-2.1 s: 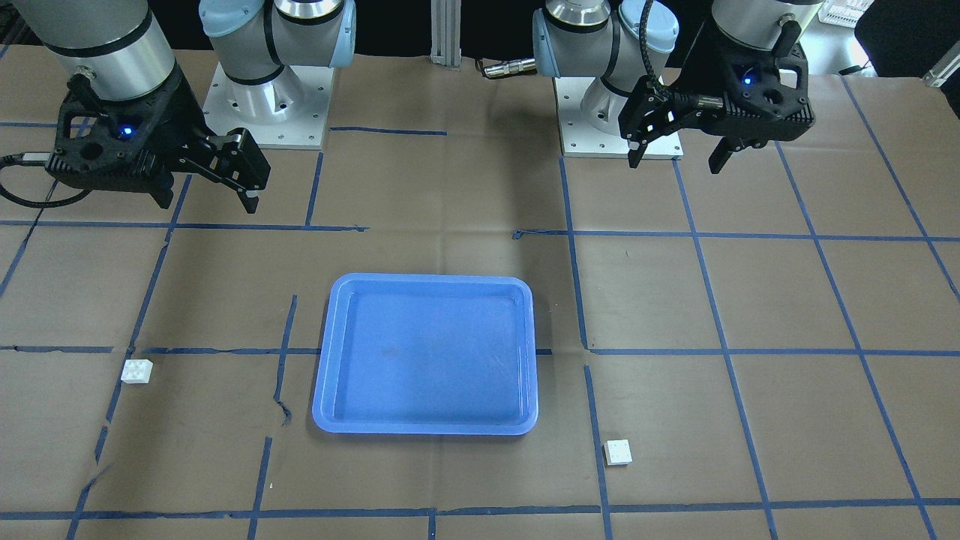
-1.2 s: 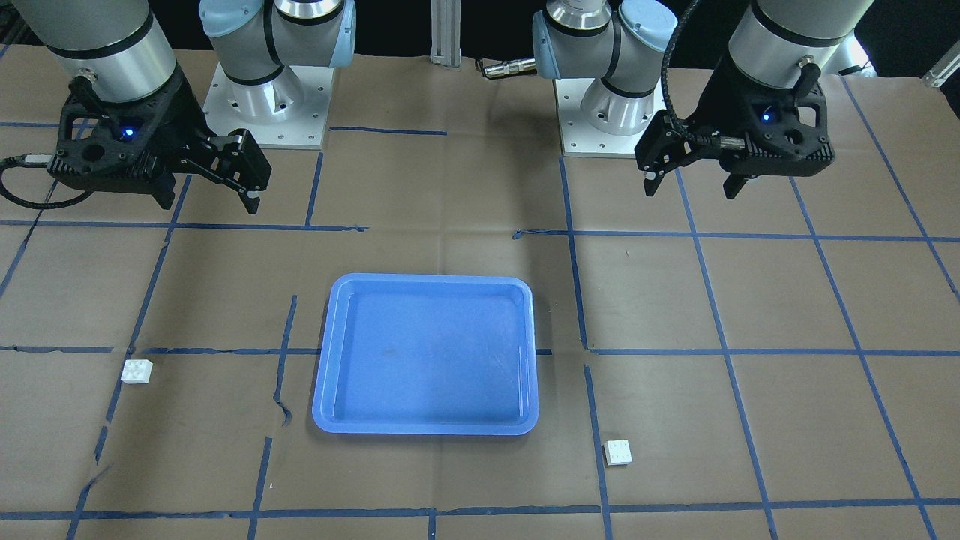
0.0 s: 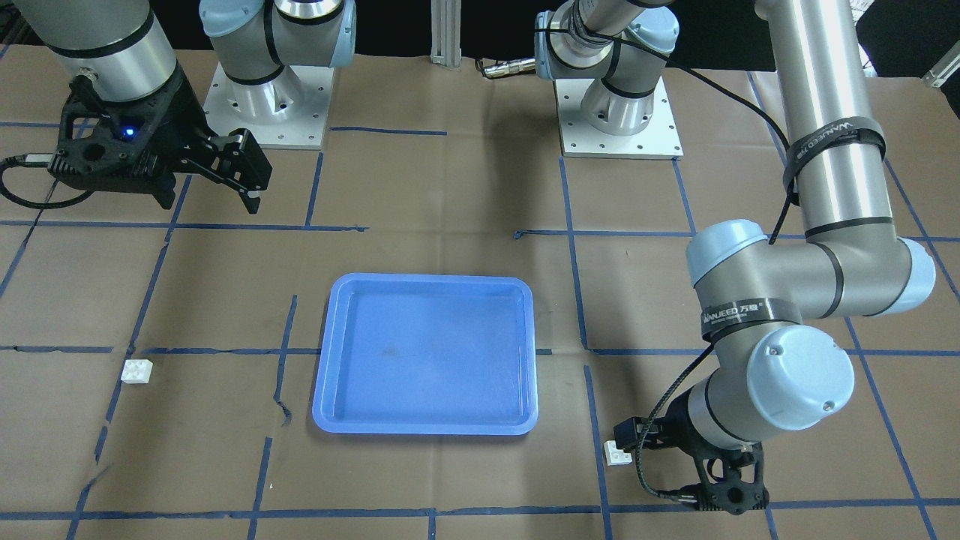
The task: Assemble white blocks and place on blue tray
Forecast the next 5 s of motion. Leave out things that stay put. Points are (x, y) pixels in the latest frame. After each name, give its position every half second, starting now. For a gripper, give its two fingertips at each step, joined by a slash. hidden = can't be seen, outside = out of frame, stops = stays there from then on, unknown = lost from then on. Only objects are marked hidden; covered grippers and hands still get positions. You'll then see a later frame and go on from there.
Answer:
small white block: (617, 451) (617, 451) (596, 441) (563, 425) (529, 409) (501, 390) (476, 369) (452, 349) (445, 343) stops
robot's left gripper: (691, 441)/(630, 442) (652, 446)/(596, 446) (638, 449)/(592, 448) (628, 449)/(606, 449) (579, 427)/(555, 427) (488, 365)/(466, 360) (457, 340)/(445, 325) (451, 351)/(446, 333) (451, 351)/(447, 333) (445, 354)/(438, 320) (469, 350)/(446, 302)
robot's right gripper: (253, 208)/(174, 203) (253, 208)/(174, 203) (253, 208)/(174, 203) (252, 208)/(174, 203) (252, 208)/(174, 203) (250, 209)/(172, 204) (193, 214)/(109, 223) (82, 223)/outside (25, 257)/outside (74, 283)/(51, 345) (113, 305)/(99, 362)

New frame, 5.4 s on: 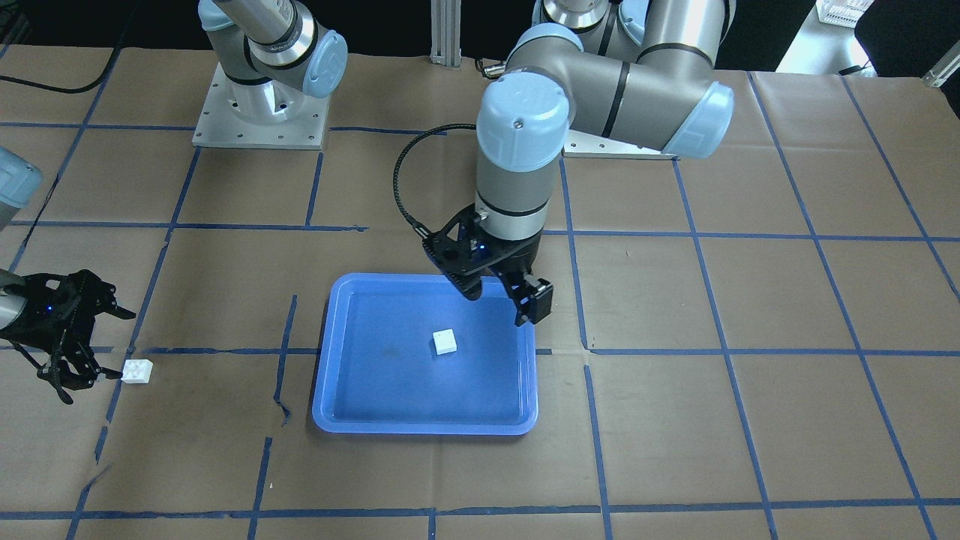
small white block: (137, 370) (137, 370) (137, 370) (126, 374) (109, 380) (195, 369) (278, 359) (336, 354) (394, 348) (418, 344) (427, 341)
robot's left gripper: (517, 321)/(478, 278) (585, 259)/(523, 231) (640, 211)/(570, 192) (657, 185)/(585, 171) (680, 178)/(607, 168) (687, 168)/(615, 159) (688, 158)/(615, 149) stops
robot's right gripper: (130, 319)/(117, 374) (144, 333)/(129, 386) (142, 340)/(127, 392) (136, 359)/(128, 383) (107, 373)/(98, 394) (169, 365)/(163, 387) (315, 343)/(311, 366) (391, 337)/(389, 358) (406, 339)/(404, 358) (418, 335)/(415, 353) (423, 332)/(421, 350)

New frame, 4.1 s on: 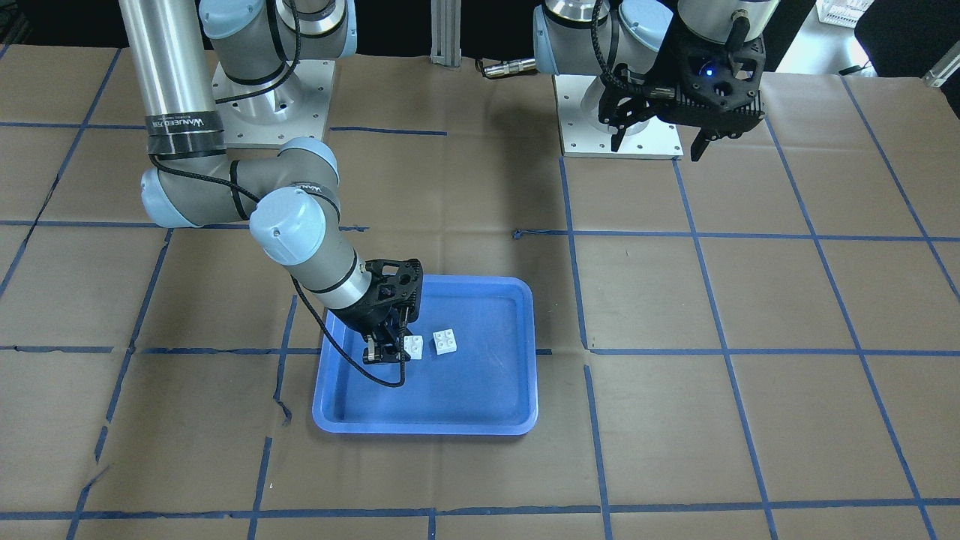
robot's right gripper: (409, 339)/(406, 358) (420, 334)/(418, 352) (424, 332)/(421, 350) (424, 332)/(421, 350) (424, 332)/(422, 350) (425, 331)/(422, 350) (425, 331)/(422, 350) (425, 330)/(422, 351) (425, 326)/(420, 356) (408, 321)/(395, 371) (348, 308)/(309, 356)

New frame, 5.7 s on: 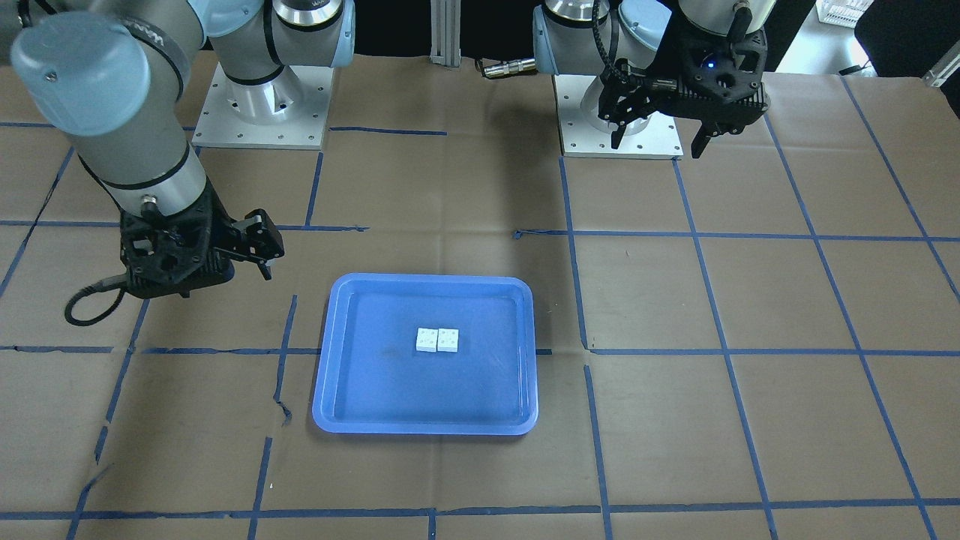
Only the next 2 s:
robot's right gripper: (266, 275)/(191, 291) (224, 224)/(140, 228) (213, 179)/(127, 174) (245, 170)/(164, 161) (252, 180)/(173, 172)

